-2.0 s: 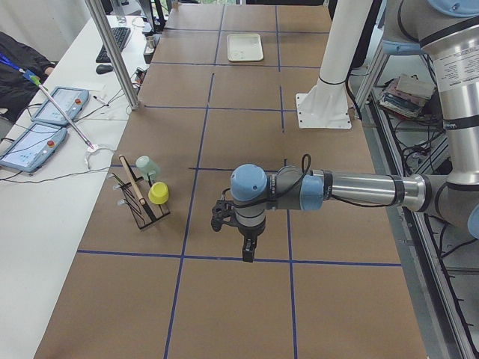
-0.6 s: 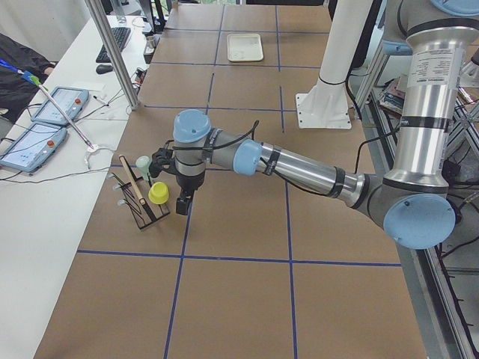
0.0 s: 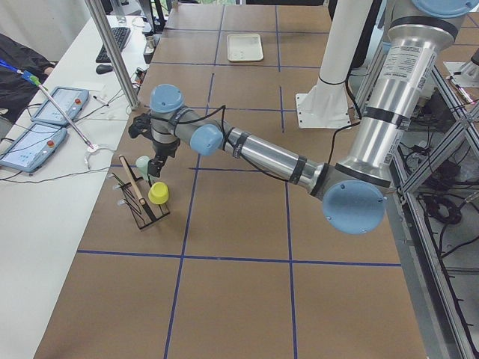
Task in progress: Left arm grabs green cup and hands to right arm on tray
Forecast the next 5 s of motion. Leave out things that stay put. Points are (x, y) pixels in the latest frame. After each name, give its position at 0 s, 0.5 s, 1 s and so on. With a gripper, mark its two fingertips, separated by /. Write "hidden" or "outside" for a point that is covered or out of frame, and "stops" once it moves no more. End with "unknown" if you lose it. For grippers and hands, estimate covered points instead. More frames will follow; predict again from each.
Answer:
pale green cup: (148, 167) (148, 167) (148, 167) (148, 167) (149, 167) (149, 167) (150, 163) (152, 153) (154, 143) (156, 135) hidden
left gripper: (153, 177)/(156, 169) (147, 174)/(151, 166) (141, 171)/(145, 163) (135, 169)/(140, 160) (136, 169)/(141, 161) (138, 171)/(143, 162) (140, 167)/(145, 159) (143, 157)/(147, 149) (146, 146)/(150, 139) (155, 131)/(160, 125) (184, 104)/(188, 98)

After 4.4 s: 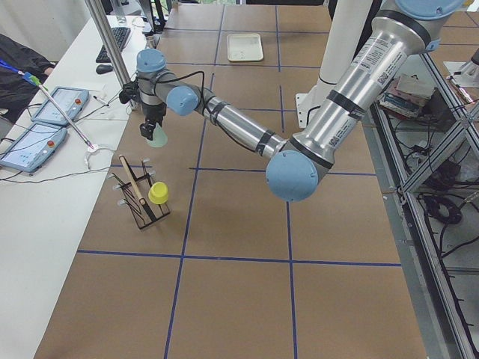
pale green cup: (156, 135) hidden hidden hidden (237, 51) (247, 51) (257, 52) (261, 52) stops
left gripper: (147, 138)/(152, 132) (176, 112)/(180, 106) (205, 85)/(208, 80) (231, 61)/(233, 56) (241, 51)/(242, 43) (249, 52)/(250, 44) (257, 53)/(258, 45) (261, 54)/(261, 46) stops
right gripper: outside outside outside (242, 40)/(243, 36) (254, 43)/(255, 39) (256, 43)/(257, 38) (258, 42)/(258, 37) (260, 42)/(260, 37) (261, 43)/(261, 38) stops

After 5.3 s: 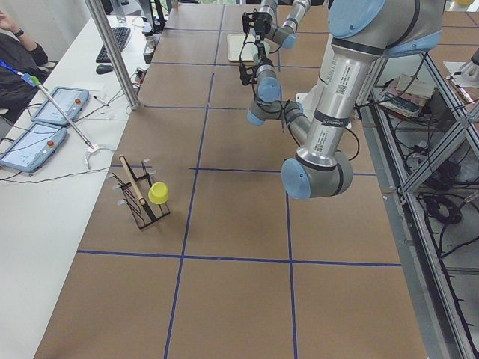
pale green cup: (261, 52) (261, 52) (261, 52) (259, 56) (252, 61) (245, 61) (240, 46) (234, 31) (235, 28) (239, 31) (241, 41)
left gripper: (261, 55)/(261, 44) (254, 56)/(253, 44) (247, 56)/(245, 44) (226, 75)/(224, 64) (219, 104)/(221, 97) (217, 134)/(220, 130) (218, 164)/(222, 159) (220, 193)/(223, 187) (224, 212)/(227, 205) (229, 226)/(232, 219) (229, 226)/(232, 219)
right gripper: (260, 46)/(260, 42) (260, 46)/(260, 42) (260, 46)/(260, 42) (258, 50)/(259, 47) (251, 56)/(251, 52) (243, 57)/(244, 53) (239, 45)/(240, 41) (235, 33)/(236, 29) (236, 31)/(237, 28) (239, 34)/(240, 31) (241, 42)/(242, 39)

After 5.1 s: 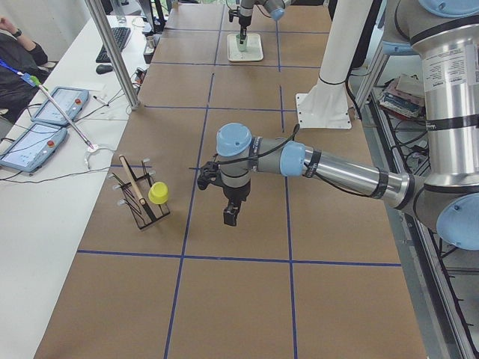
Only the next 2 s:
left gripper: (229, 226)/(232, 219) (229, 226)/(232, 219) (231, 230)/(234, 223) (238, 243)/(240, 237) (245, 255)/(246, 250)

